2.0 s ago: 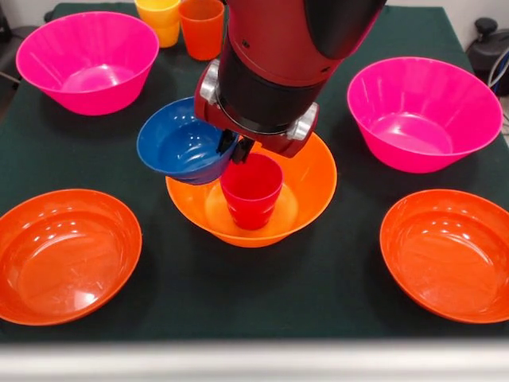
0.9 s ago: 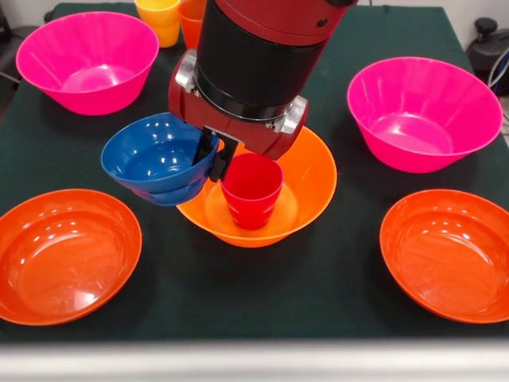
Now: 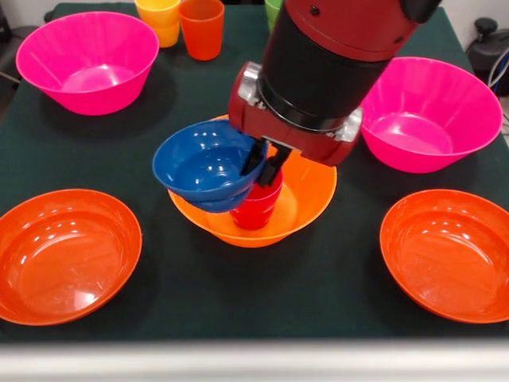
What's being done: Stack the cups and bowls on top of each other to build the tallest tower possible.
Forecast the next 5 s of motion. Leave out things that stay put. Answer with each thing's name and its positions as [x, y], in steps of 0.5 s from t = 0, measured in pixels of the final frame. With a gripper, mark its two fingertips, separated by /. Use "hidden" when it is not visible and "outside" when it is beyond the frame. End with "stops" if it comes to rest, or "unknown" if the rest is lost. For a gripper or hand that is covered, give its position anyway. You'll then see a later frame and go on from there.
blue bowl: [210, 166] [230, 160] [229, 149] [232, 146] [246, 147] [252, 156] [258, 160] [258, 153] [249, 131] stops
gripper: [262, 183]/[262, 183] [277, 173]/[277, 173] [272, 166]/[272, 166] [274, 165]/[274, 165] [290, 168]/[290, 168] [293, 177]/[293, 177] [298, 180]/[298, 180] [300, 176]/[300, 176] [291, 152]/[291, 152] [290, 147]/[290, 147] [289, 148]/[289, 148]

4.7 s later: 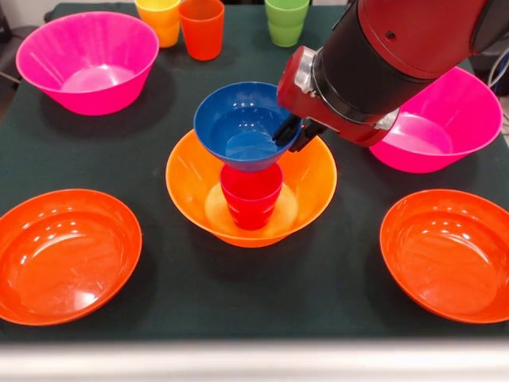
blue bowl: [247, 127] [244, 132] [240, 135] [242, 129] [249, 129] [254, 135] [255, 135] [253, 132] [252, 130] [252, 130] [251, 134]
gripper: [290, 147]/[290, 147] [287, 153]/[287, 153] [281, 158]/[281, 158] [281, 149]/[281, 149] [290, 148]/[290, 148] [294, 154]/[294, 154] [294, 154]/[294, 154] [292, 150]/[292, 150] [292, 147]/[292, 147] [291, 149]/[291, 149] [292, 154]/[292, 154]

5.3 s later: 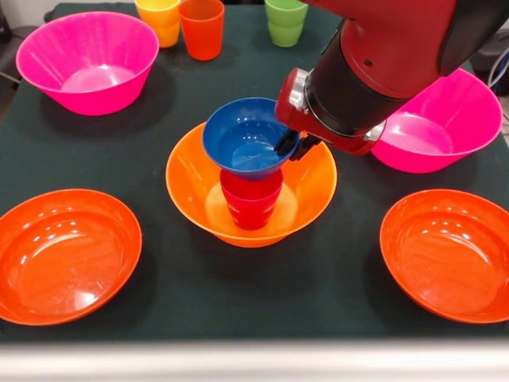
blue bowl: [251, 138] [249, 142] [248, 144] [253, 150] [252, 156] stops
gripper: [291, 156]/[291, 156] [288, 160]/[288, 160] [288, 161]/[288, 161] [304, 167]/[273, 155] [305, 169]/[274, 156] [308, 171]/[276, 157] [308, 172]/[275, 158] [298, 176]/[264, 161] [299, 179]/[265, 165] [302, 192]/[269, 179] [303, 195]/[272, 183]

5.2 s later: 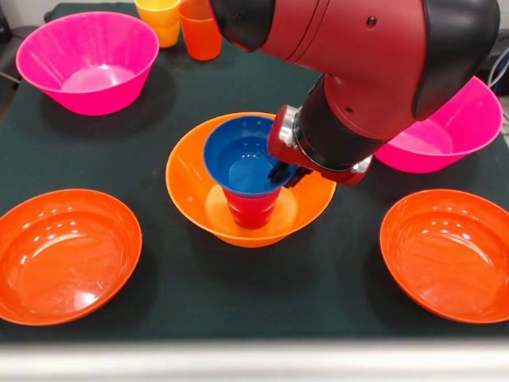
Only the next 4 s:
blue bowl: [251, 157] [244, 146] [243, 144] [242, 146] [251, 151] stops
red cup: [251, 190] [248, 181] [247, 178] [246, 180] [251, 185] stops
gripper: [286, 184]/[283, 183] [281, 172]/[281, 172] [279, 169]/[279, 169] [278, 171]/[277, 171] [293, 177]/[262, 164] [293, 177]/[262, 164] [293, 177]/[262, 164] [296, 171]/[263, 157] [291, 159]/[256, 143]

